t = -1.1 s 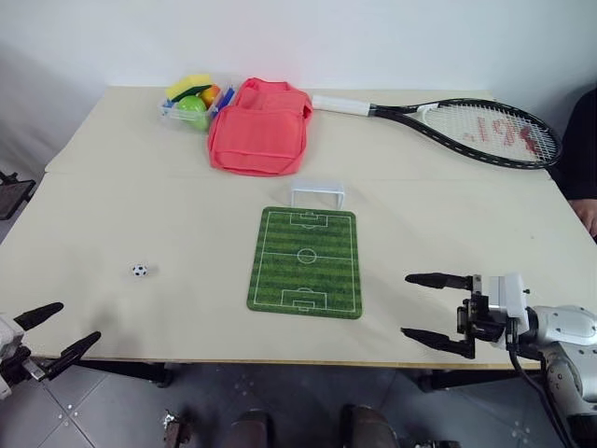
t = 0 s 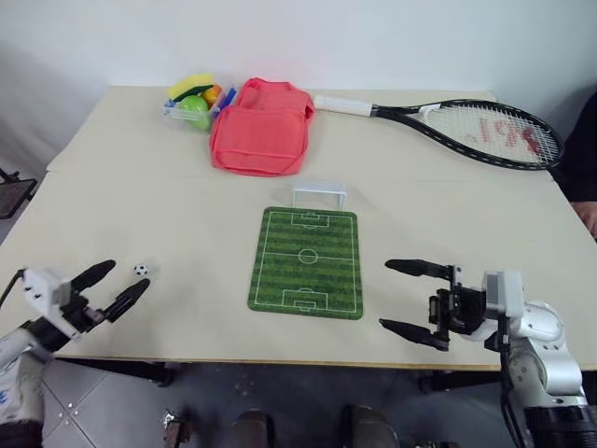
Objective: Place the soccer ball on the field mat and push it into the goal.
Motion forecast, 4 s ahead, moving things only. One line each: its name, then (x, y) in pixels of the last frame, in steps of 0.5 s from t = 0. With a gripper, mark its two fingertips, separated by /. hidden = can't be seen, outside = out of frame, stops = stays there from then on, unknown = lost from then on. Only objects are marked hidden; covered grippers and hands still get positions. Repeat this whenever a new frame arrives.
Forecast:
small soccer ball: (140, 271) (146, 267) (181, 269) (304, 285) (312, 298) (312, 301) (312, 301) (312, 300) (315, 287)
left gripper: (115, 262)/(149, 281) (141, 259)/(163, 271) (191, 260)/(199, 270) (318, 278)/(318, 294) (324, 289)/(325, 307) (326, 282)/(326, 313) (315, 303)/(315, 322) (309, 326)/(309, 334) (330, 293)/(330, 299)
right gripper: (385, 264)/(380, 321) (401, 262)/(390, 315) (415, 263)/(400, 316) (453, 278)/(439, 330) (464, 293)/(448, 345) (464, 290)/(447, 343) (464, 294)/(451, 347) (464, 301)/(452, 357) (457, 313)/(438, 373)

